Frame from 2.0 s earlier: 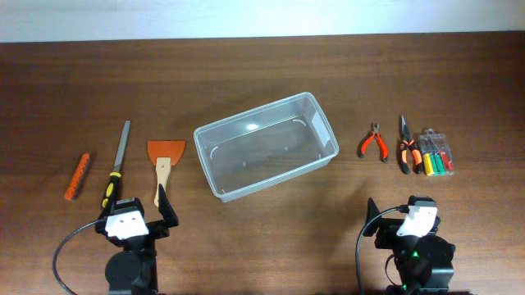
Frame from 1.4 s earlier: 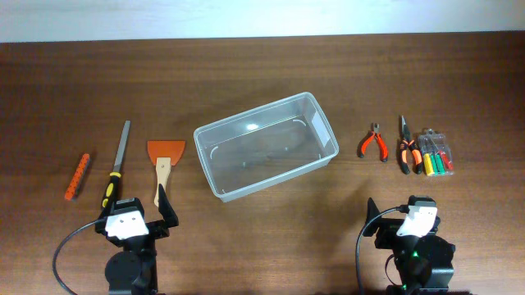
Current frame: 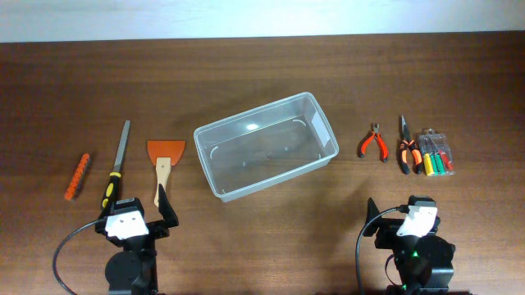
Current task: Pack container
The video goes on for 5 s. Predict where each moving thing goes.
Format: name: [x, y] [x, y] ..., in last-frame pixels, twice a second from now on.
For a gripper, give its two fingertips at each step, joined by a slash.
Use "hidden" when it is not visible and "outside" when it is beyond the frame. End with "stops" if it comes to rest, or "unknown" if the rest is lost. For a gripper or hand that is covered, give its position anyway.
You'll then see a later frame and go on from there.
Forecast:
clear plastic container: [266, 147] [266, 147] [266, 147] [266, 147] [266, 147] [266, 146] [269, 141] [272, 136] [274, 132] stops
robot's left gripper: [115, 193]/[160, 185] [112, 188]/[158, 180] [114, 120]/[161, 116] [154, 106]/[188, 108] [234, 175]/[234, 175] [246, 217]/[246, 217] [241, 190]/[241, 190] [229, 175]/[229, 175] [161, 137]/[177, 138] [137, 161]/[166, 163] [150, 171]/[178, 173]
robot's right gripper: [371, 200]/[412, 202] [371, 197]/[413, 198] [377, 143]/[421, 146] [323, 97]/[355, 96] [309, 127]/[318, 126] [320, 141]/[320, 141] [327, 155]/[327, 155] [328, 157]/[328, 157] [378, 91]/[378, 91] [467, 95]/[509, 119] [468, 97]/[510, 121]

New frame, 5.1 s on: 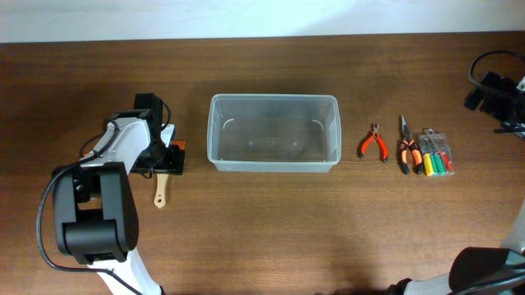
orange scraper with wooden handle: [165, 169] [169, 167] [158, 150] [206, 70] [224, 92] [242, 114] [260, 136] stops
robot's left gripper: [151, 170]/[180, 172] [164, 170]/[174, 171] [153, 149]/[164, 151] [205, 64]/[215, 72] [275, 116]/[275, 127] [259, 112]/[258, 144] [191, 74]/[220, 107] [83, 155]/[121, 154] [109, 184]/[136, 184] [106, 180]/[131, 180] [113, 182]/[127, 182]

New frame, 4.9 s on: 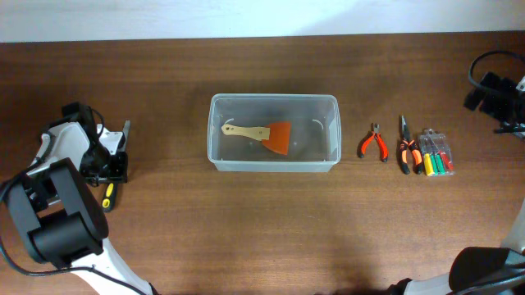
metal file with black and yellow handle: [116, 167] [116, 167] [135, 118] [162, 46] hidden [273, 118] stops
robot's left gripper: [112, 182]/[128, 182] [116, 182]/[122, 182] [122, 151]/[127, 152] [229, 66]/[233, 73] [260, 111]/[259, 116] [252, 88]/[261, 124] [116, 94]/[152, 114] [50, 158]/[89, 158] [70, 167]/[103, 172] [77, 173]/[101, 177] [82, 174]/[95, 177]

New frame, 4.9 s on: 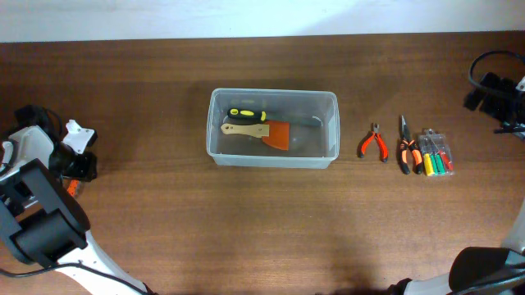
orange socket holder strip: [79, 177] [92, 161] [105, 144] [138, 134] [201, 134] [265, 134] [290, 134] stops
robot's left gripper: [81, 174]/[97, 177] [83, 175]/[92, 177] [92, 174]/[95, 174] [174, 75]/[176, 77] [299, 100]/[299, 104] [303, 90]/[300, 125] [235, 34]/[262, 69] [63, 71]/[111, 69] [12, 96]/[59, 82] stops
robot's right gripper: [468, 97]/[510, 121] [468, 97]/[510, 121] [468, 97]/[510, 121] [468, 97]/[510, 121] [468, 97]/[510, 121] [468, 97]/[510, 121] [473, 88]/[514, 112] [408, 97]/[446, 113] [380, 142]/[403, 149] [372, 147]/[395, 153] [375, 148]/[390, 152]

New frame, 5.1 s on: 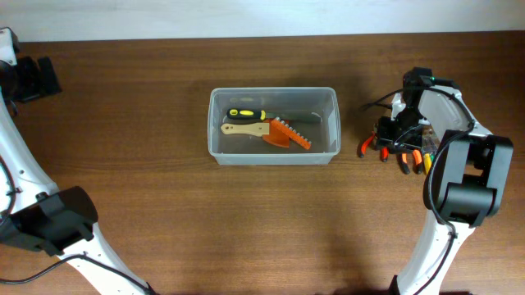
small red cutting pliers: [374, 143] [374, 143] [375, 143] [374, 142] [373, 118] [372, 95] [262, 111] [249, 145] stops
robot's right gripper: [376, 149]/[390, 152] [380, 151]/[390, 153] [382, 154]/[393, 156] [380, 152]/[385, 152] [383, 158]/[383, 158] [381, 102]/[382, 102] [271, 106]/[272, 106] [254, 137]/[254, 134] [256, 143]/[258, 126] [348, 42]/[379, 26] [405, 110]/[427, 111]

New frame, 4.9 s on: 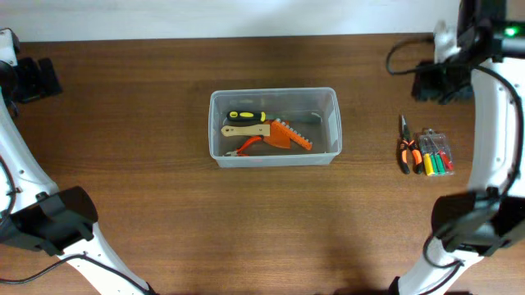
orange and black long-nose pliers: [409, 147] [409, 147] [409, 147] [409, 147] [408, 147] [409, 147] [412, 147] [367, 74] [337, 106] [306, 139] [285, 161]
robot's right gripper: [412, 94]/[434, 94] [386, 150]/[406, 152] [387, 158]/[411, 159] [384, 156]/[406, 158] [389, 156]/[402, 157] [393, 159]/[398, 160] [398, 159]/[398, 159] [352, 74]/[353, 74] [283, 130]/[283, 129] [306, 152]/[306, 148] [297, 137]/[313, 106]

